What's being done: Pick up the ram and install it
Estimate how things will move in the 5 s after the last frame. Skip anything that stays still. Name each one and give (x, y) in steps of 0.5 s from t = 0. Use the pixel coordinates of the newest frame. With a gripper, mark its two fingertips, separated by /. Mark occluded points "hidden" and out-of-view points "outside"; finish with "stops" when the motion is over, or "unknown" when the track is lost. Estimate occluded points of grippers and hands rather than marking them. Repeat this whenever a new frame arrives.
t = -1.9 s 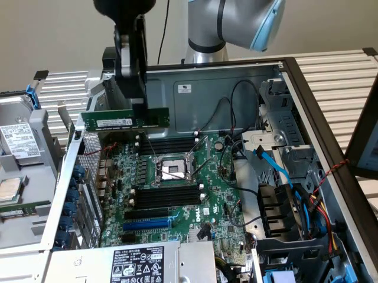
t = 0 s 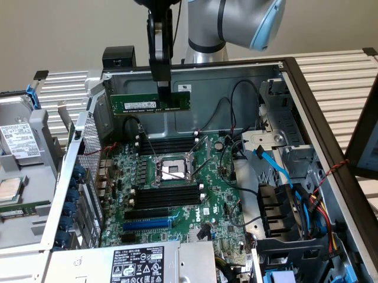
green RAM stick: (151, 103) (151, 103) (151, 104) (151, 106) (151, 108) (152, 110) (152, 113) (153, 119) (154, 125) (156, 133) (159, 140)
black two-finger gripper: (165, 102)/(165, 99) (165, 102)/(165, 99) (165, 102)/(165, 99) (165, 104)/(165, 101) (165, 106)/(165, 103) (165, 108)/(165, 105) (166, 112)/(166, 109) (166, 118)/(166, 115) (167, 124)/(167, 121) (170, 131)/(170, 128) (172, 138)/(172, 135)

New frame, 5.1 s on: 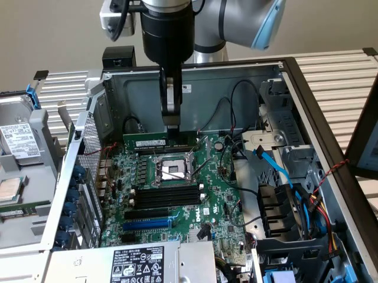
green RAM stick: (160, 141) (164, 146) (165, 151) (166, 156) (166, 161) (167, 165) (166, 170) (166, 176) (166, 182) (166, 187) (166, 191)
black two-finger gripper: (173, 140)/(173, 137) (177, 145)/(177, 142) (178, 149)/(178, 147) (179, 154)/(179, 151) (179, 159)/(179, 156) (178, 164)/(178, 161) (178, 169)/(178, 166) (177, 174)/(177, 171) (177, 180)/(177, 177) (178, 186)/(178, 183) (178, 189)/(178, 186)

